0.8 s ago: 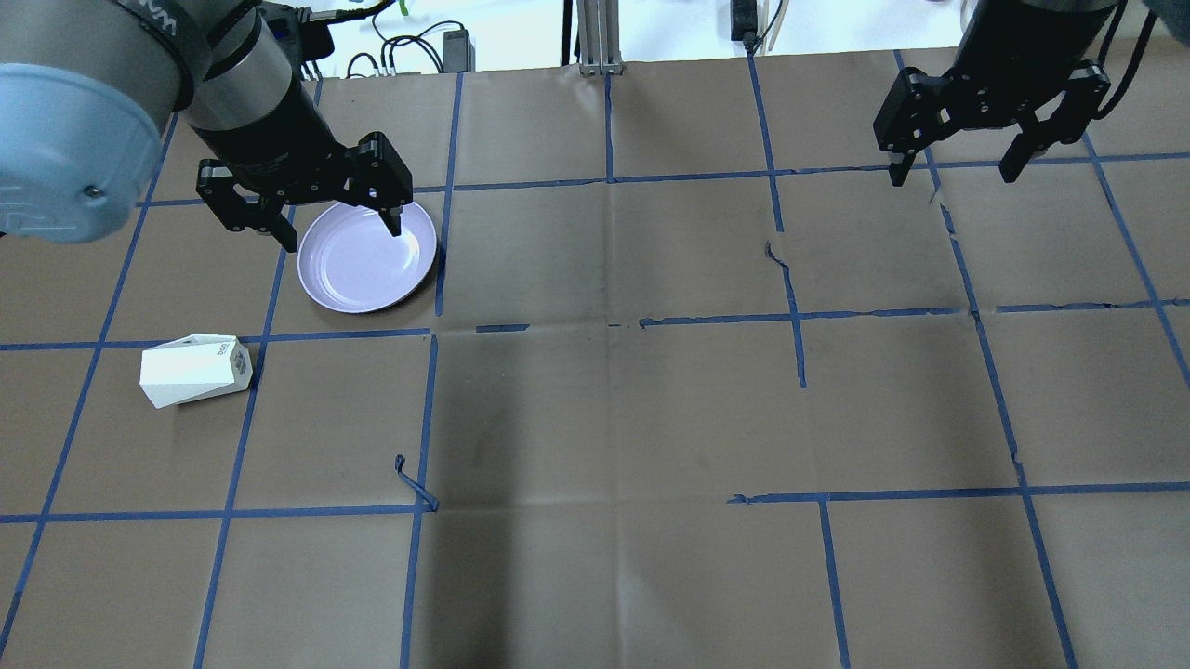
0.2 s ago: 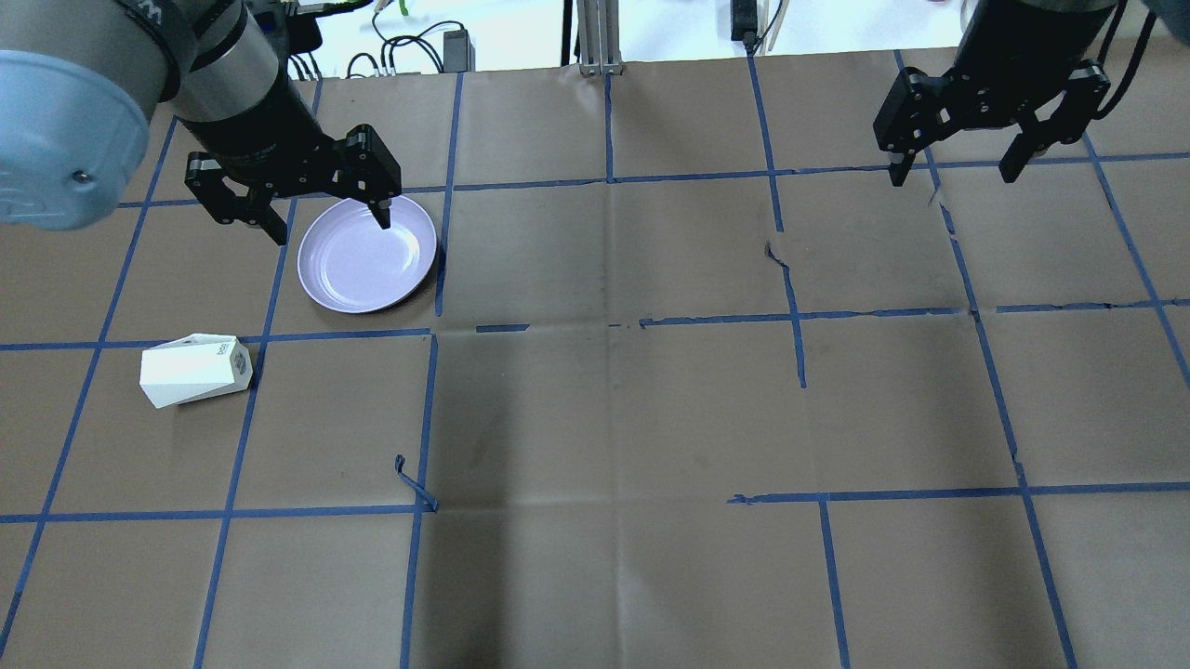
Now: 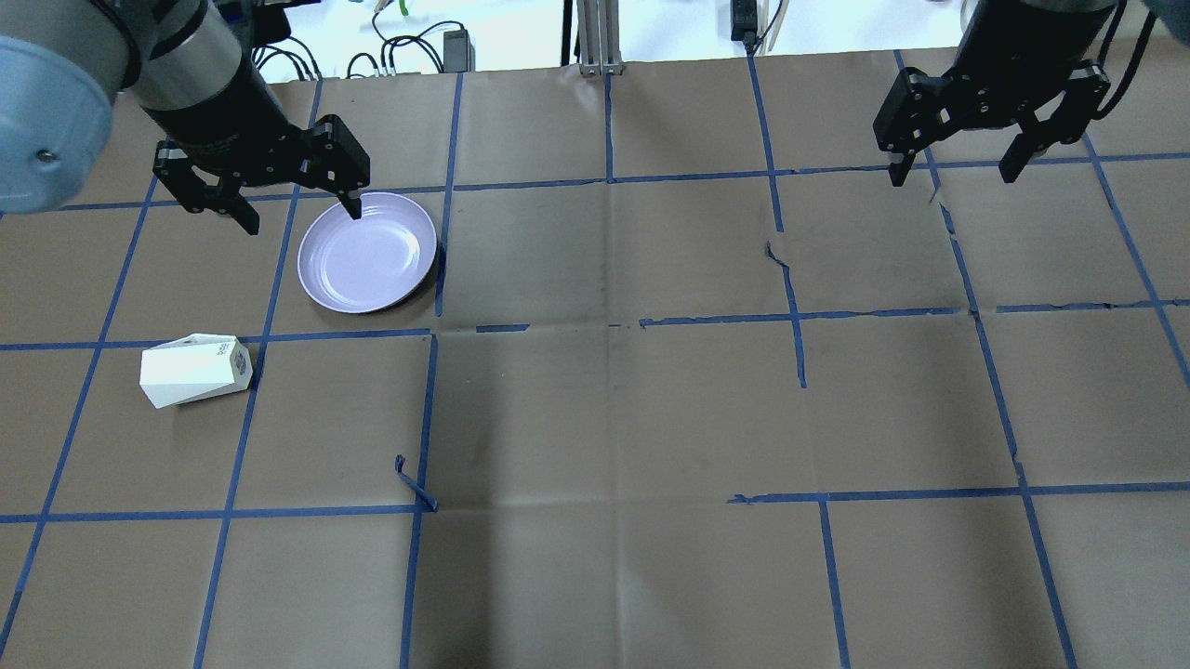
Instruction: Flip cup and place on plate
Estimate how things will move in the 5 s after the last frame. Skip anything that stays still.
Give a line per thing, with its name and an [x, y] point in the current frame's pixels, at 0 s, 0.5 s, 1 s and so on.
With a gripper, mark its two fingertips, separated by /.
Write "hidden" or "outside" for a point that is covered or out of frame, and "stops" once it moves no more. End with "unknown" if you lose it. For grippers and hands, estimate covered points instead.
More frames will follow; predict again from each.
white faceted cup: [195, 370] [195, 370] [195, 370] [195, 370] [195, 370] [195, 370] [197, 370] [196, 364] [195, 358] [142, 322] [90, 282]
robot's left gripper: [261, 225]/[354, 211] [101, 216]/[189, 207] outside/[17, 265] outside/[5, 295] [39, 314]/[66, 296] [128, 338]/[124, 313] [173, 353]/[151, 319] [187, 354]/[162, 322] [186, 341]/[180, 333] [152, 315]/[150, 313] [75, 255]/[73, 252]

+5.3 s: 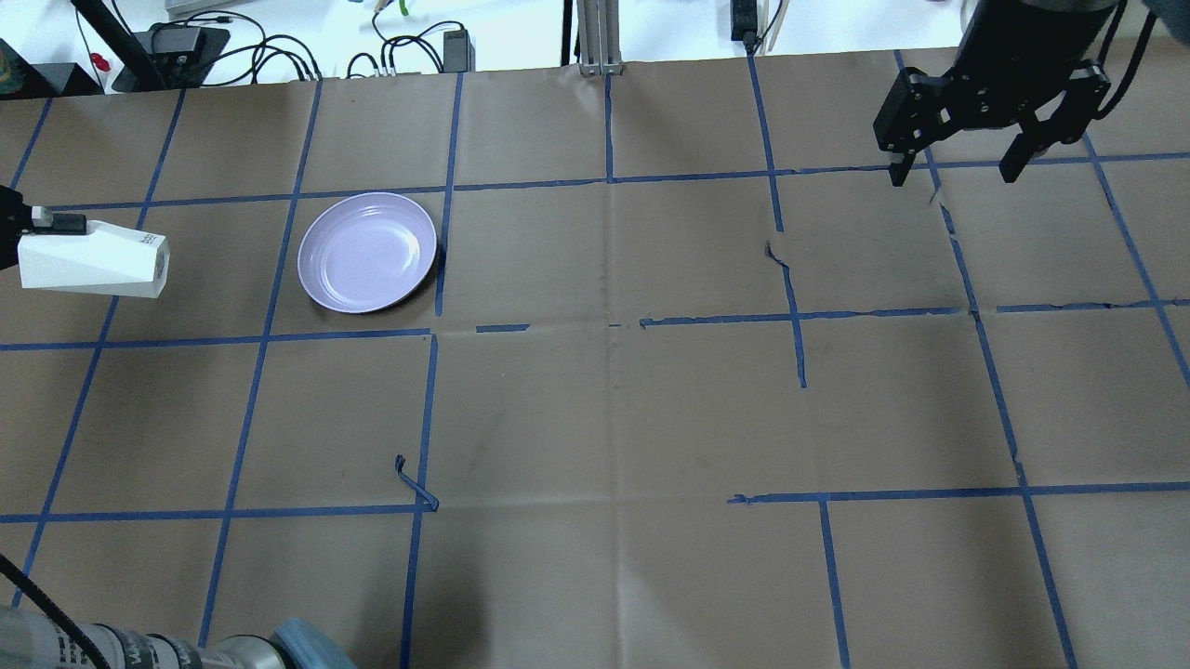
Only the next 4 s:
white faceted cup: [93, 260] [217, 209] [295, 197] [341, 212] [356, 239] stops
robot's left gripper: [88, 228]/[88, 225] [224, 182]/[227, 180] [327, 174]/[331, 174] [365, 189]/[369, 189] [374, 223]/[378, 223] [371, 232]/[378, 232] [309, 215]/[377, 218] [313, 248]/[399, 244] [309, 284]/[404, 279]

